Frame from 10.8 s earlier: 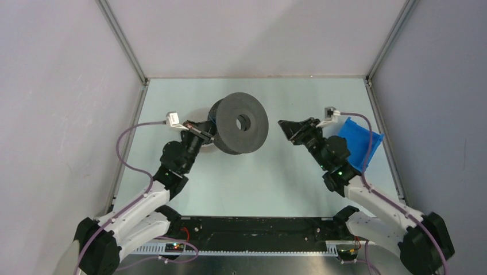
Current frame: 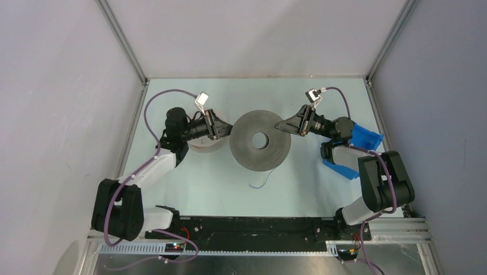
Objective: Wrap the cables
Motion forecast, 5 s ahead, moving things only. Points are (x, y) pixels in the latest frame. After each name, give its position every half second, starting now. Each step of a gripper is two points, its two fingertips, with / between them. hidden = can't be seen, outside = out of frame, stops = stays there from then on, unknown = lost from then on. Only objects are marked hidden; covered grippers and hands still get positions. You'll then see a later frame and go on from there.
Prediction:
dark grey spool: (260, 141) (261, 140) (262, 139) (263, 139) (262, 136) (260, 133) (259, 131) (258, 128) (257, 125) (255, 123) (254, 120)
thin blue cable: (265, 181) (265, 181) (265, 180) (266, 179) (267, 176) (268, 172) (269, 168) (270, 164) (271, 160) (272, 156) (273, 152)
robot's left gripper: (237, 129)/(239, 129) (237, 134)/(237, 134) (237, 133)/(237, 133) (238, 133)/(238, 133) (240, 133)/(241, 132) (242, 135)/(244, 135) (246, 136)/(247, 136) (247, 135)/(247, 135) (237, 129)/(237, 129) (233, 124)/(233, 124) (231, 122)/(231, 122)
robot's right gripper: (276, 124)/(276, 124) (276, 123)/(276, 123) (278, 120)/(278, 121) (279, 119)/(279, 119) (279, 117)/(279, 117) (279, 115)/(279, 115) (281, 113)/(281, 113) (285, 110)/(283, 112) (291, 110)/(290, 112) (292, 123)/(297, 124) (277, 156)/(283, 156)

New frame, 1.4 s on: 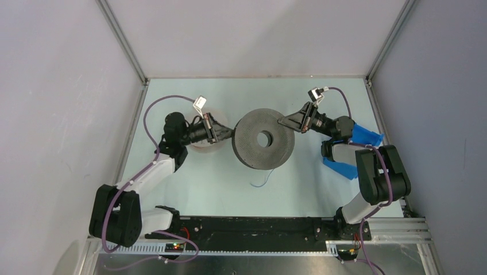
dark grey spool: (263, 139) (262, 136) (261, 134) (259, 131) (258, 128) (257, 126) (256, 123) (254, 120) (253, 118) (252, 118) (245, 117)
thin blue cable: (266, 180) (267, 176) (268, 172) (269, 168) (270, 165) (271, 161) (272, 157) (272, 153) (272, 151) (270, 152) (255, 153)
robot's left gripper: (238, 133)/(238, 133) (239, 132)/(240, 132) (242, 136)/(243, 135) (245, 136)/(246, 135) (247, 135)/(247, 135) (238, 130)/(238, 130) (233, 124)/(233, 124) (231, 122)/(231, 122) (231, 122)/(231, 122) (231, 121)/(231, 121) (224, 122)/(224, 122)
robot's right gripper: (279, 119)/(279, 119) (279, 117)/(279, 117) (279, 116)/(279, 116) (280, 113)/(280, 113) (283, 111)/(282, 113) (291, 109)/(289, 112) (293, 118)/(296, 119) (280, 155)/(286, 155) (269, 159)/(276, 159) (269, 154)/(274, 154) (258, 152)/(258, 152)

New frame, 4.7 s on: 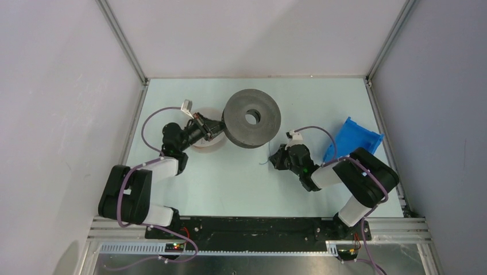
dark grey spool: (251, 118) (243, 119) (242, 124) (243, 129) (247, 132) (250, 135) (253, 138) (253, 142) stops
thin blue cable: (269, 153) (247, 149) (236, 139) (231, 134) (232, 135) (233, 135) (234, 136) (237, 143) (237, 145) (237, 146) (237, 158)
robot's left gripper: (229, 123)/(229, 123) (222, 121)/(222, 121) (224, 128)/(224, 128) (227, 131)/(227, 131) (228, 132)/(228, 132) (232, 134)/(232, 134) (235, 136)/(235, 136) (235, 138)/(235, 138) stops
robot's right gripper: (269, 157)/(269, 157) (245, 146)/(245, 146) (234, 140)/(234, 140) (234, 126)/(234, 126) (233, 118)/(234, 118) (238, 113)/(239, 113) (234, 115)/(239, 110) (230, 142)/(232, 134) (229, 141)/(231, 133) (229, 141)/(230, 137) (229, 136)/(229, 136)

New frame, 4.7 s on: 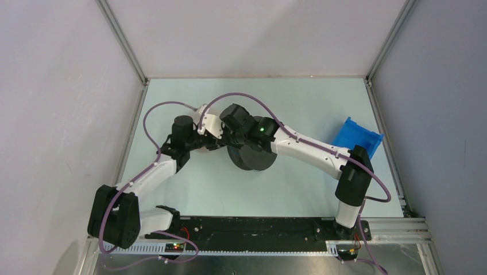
thin blue cable: (237, 147) (237, 169) (237, 191) (236, 175) (234, 165) (239, 163) (240, 155) (243, 132) (246, 111) (255, 113) (263, 116)
robot's right gripper: (229, 138)/(229, 138) (228, 139)/(229, 137) (240, 187)/(238, 178) (244, 197)/(240, 188) (242, 192)/(242, 192) (226, 169)/(226, 169) (223, 140)/(223, 140) (232, 118)/(232, 118) (248, 112)/(249, 112) (258, 114)/(263, 113) (275, 108)/(281, 106)

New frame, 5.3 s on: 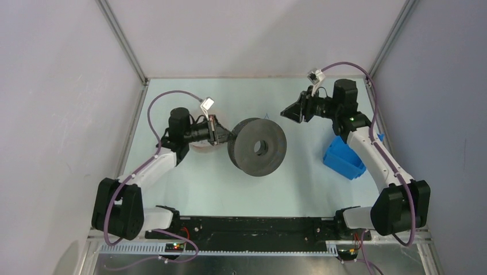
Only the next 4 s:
dark grey spool: (257, 147) (257, 153) (257, 159) (257, 159) (257, 159) (257, 159) (257, 157) (257, 157) (257, 162)
thin blue cable: (267, 117) (273, 125) (279, 131) (279, 131) (279, 131) (279, 133) (279, 132) (280, 132) (284, 138)
robot's right gripper: (281, 113)/(286, 109) (286, 117)/(288, 110) (285, 127)/(285, 117) (284, 134)/(283, 125) (283, 136)/(281, 127) (281, 136)/(280, 128) (278, 139)/(278, 139) (283, 137)/(282, 127) (284, 145)/(282, 135)

